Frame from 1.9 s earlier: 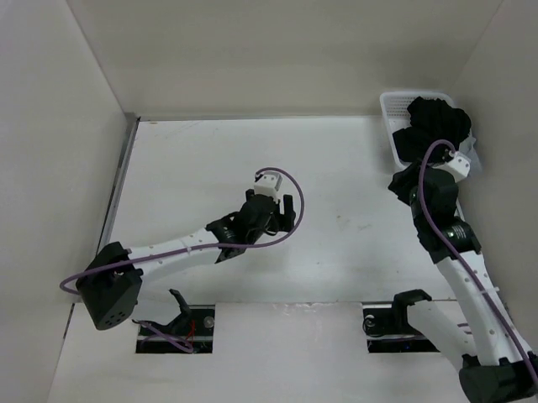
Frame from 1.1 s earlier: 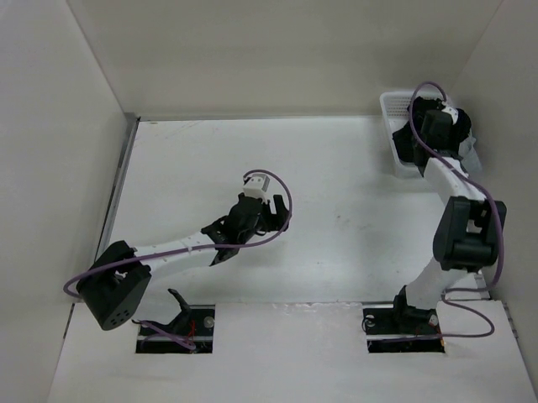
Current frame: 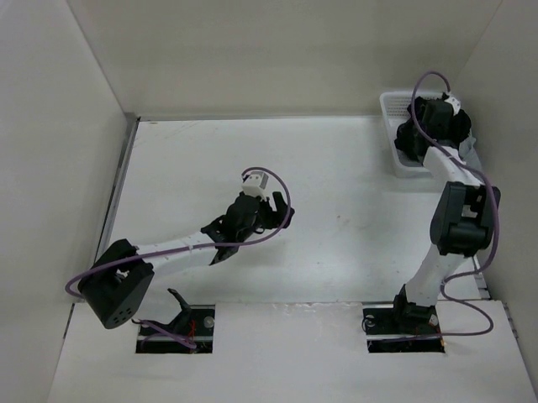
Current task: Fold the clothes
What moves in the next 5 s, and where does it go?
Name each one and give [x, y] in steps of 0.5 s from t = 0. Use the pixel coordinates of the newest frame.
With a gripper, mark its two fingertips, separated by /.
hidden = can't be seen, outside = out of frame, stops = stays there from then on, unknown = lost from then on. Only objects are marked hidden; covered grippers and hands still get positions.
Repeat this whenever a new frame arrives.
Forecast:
black tank top: [433, 127] [402, 124] [353, 164] [304, 204] [303, 206] [303, 207] [303, 207] [303, 207] [303, 207] [303, 207] [334, 219]
robot's left gripper: [272, 207]/[293, 209] [253, 201]/[272, 198] [211, 206]/[226, 195] [212, 212]/[227, 203] [276, 231]/[290, 235] [320, 258]/[338, 268] [322, 257]/[337, 264] [311, 257]/[330, 266] [315, 261]/[335, 266] [330, 264]/[333, 264] [293, 194]/[295, 194]
robot's right gripper: [405, 124]/[405, 124] [432, 1]/[432, 1] [333, 116]/[333, 116] [317, 123]/[318, 124] [341, 182]/[341, 182] [373, 207]/[380, 213] [374, 219]/[382, 225] [373, 217]/[373, 217] [371, 219]/[371, 219] [369, 216]/[369, 216] [383, 173]/[383, 173]

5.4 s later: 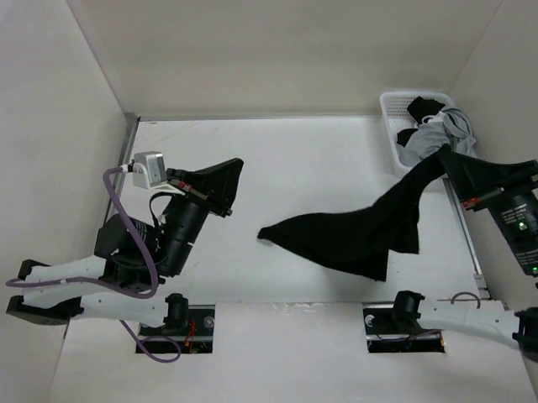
black tank top: [361, 229] [352, 245] [351, 243] [351, 243] [354, 242] [362, 239] [355, 244] [350, 245] [344, 239] [330, 226] [301, 203]
robot's left gripper: [241, 159]/[244, 160] [314, 239]/[331, 251] [311, 231]/[335, 244] [325, 242]/[337, 248] [290, 194]/[292, 195] [328, 224]/[352, 240] [327, 238]/[351, 250] [325, 241]/[345, 248] [325, 249]/[328, 250] [273, 194]/[275, 195] [240, 122]/[244, 123]
robot's right gripper: [439, 146]/[439, 146] [367, 151]/[367, 151] [352, 147]/[352, 147] [354, 143]/[354, 143] [370, 144]/[370, 144] [411, 142]/[411, 142] [371, 148]/[371, 148] [360, 149]/[360, 149] [361, 146]/[361, 146] [368, 149]/[368, 149] [484, 141]/[484, 141]

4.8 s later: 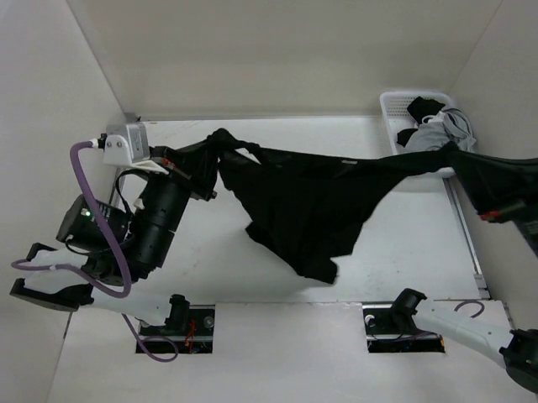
black tank top: [309, 200] [285, 209] [270, 196] [270, 178] [272, 181] [272, 181] [274, 183] [281, 189] stops
robot's left gripper: [218, 139]/[221, 139] [230, 98]/[235, 99] [226, 81]/[229, 81] [222, 154]/[236, 151] [206, 219]/[219, 212] [217, 220]/[229, 214] [227, 210]/[228, 209] [201, 194]/[212, 188] [237, 243]/[243, 242] [246, 247]/[255, 246] [246, 238]/[248, 237]
robot's right gripper: [450, 145]/[450, 145] [394, 102]/[394, 102] [335, 86]/[335, 86] [321, 156]/[321, 156] [323, 230]/[330, 232] [315, 238]/[319, 238] [328, 215]/[328, 215] [337, 213]/[337, 213] [339, 219]/[339, 219] stops

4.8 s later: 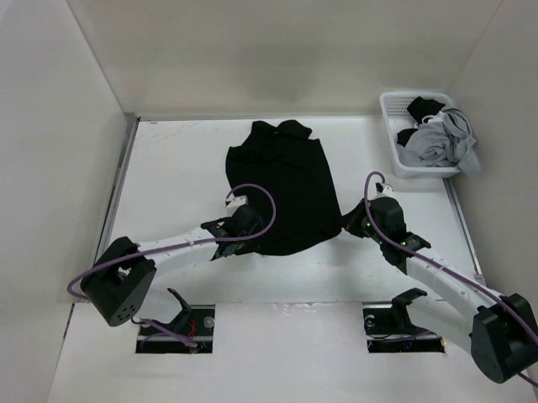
black tank top: [282, 190] [282, 191] [279, 192] [273, 209] [266, 226] [264, 221] [265, 212] stops
robot's left gripper: [252, 246]/[254, 246] [217, 222]/[220, 221] [223, 224]/[237, 219] [241, 187]/[243, 186] [239, 176]/[241, 175] [223, 169]/[225, 168] [223, 183]/[231, 180] [215, 224]/[221, 220] [215, 220]/[222, 216] [214, 225]/[220, 221] [215, 223]/[220, 220]
robot's right gripper: [339, 218]/[339, 218] [337, 219]/[337, 219] [331, 242]/[331, 242] [328, 238]/[328, 238] [334, 230]/[334, 230] [336, 227]/[336, 227] [337, 218]/[337, 218] stops

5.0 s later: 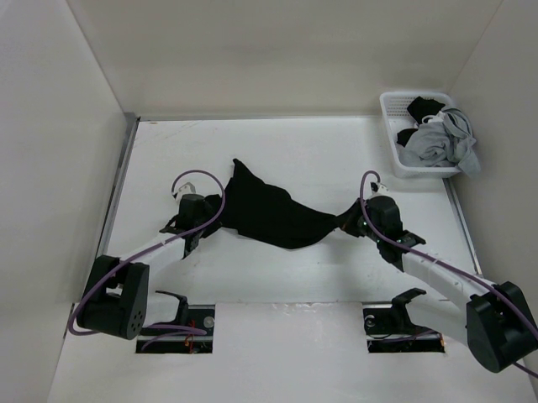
black tank top: [265, 212] [265, 212] [265, 212] [265, 212] [264, 195] [276, 185] [288, 178] [270, 140] [262, 112] [259, 202] [253, 202]
robot's left gripper: [215, 223]/[220, 220] [219, 221]/[221, 220] [217, 222]/[221, 219] [220, 224]/[221, 223] [216, 168]/[217, 167] [118, 112]/[118, 112] [194, 100]/[195, 99] [173, 35]/[175, 34] [182, 117]/[184, 116] [181, 218]/[182, 217] [178, 213]/[179, 212]
robot's right gripper: [334, 218]/[334, 218] [332, 219]/[332, 219] [332, 218]/[332, 218] [332, 218]/[332, 218] [340, 199]/[340, 199] [455, 137]/[455, 137] [356, 107]/[356, 107] [351, 42]/[351, 42] [355, 127]/[355, 127] [334, 255]/[334, 255] [323, 238]/[323, 238]

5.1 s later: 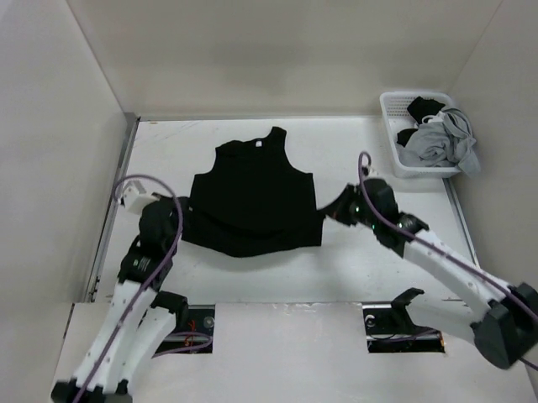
black tank top: [252, 198] [254, 175] [255, 170] [255, 170] [255, 170] [255, 170] [255, 170] [255, 170] [262, 178] [264, 184] [265, 186]
robot's left gripper: [182, 198]/[183, 197] [180, 128]/[186, 121] [184, 196]/[188, 190] [187, 221]/[193, 211] [190, 208]/[192, 203] [192, 203]/[192, 201] [194, 203]/[194, 202] [194, 203]/[195, 202] [197, 203]/[198, 201] [198, 216]/[198, 214] [196, 219]/[197, 217]
robot's right gripper: [322, 208]/[322, 208] [306, 116]/[312, 120] [315, 175]/[315, 175] [313, 187]/[313, 187] [313, 192]/[314, 193] [317, 199]/[323, 203] [316, 200]/[320, 202] [318, 200]/[318, 201] [322, 206]/[322, 206] [324, 224]/[330, 227] [328, 222]/[332, 225]

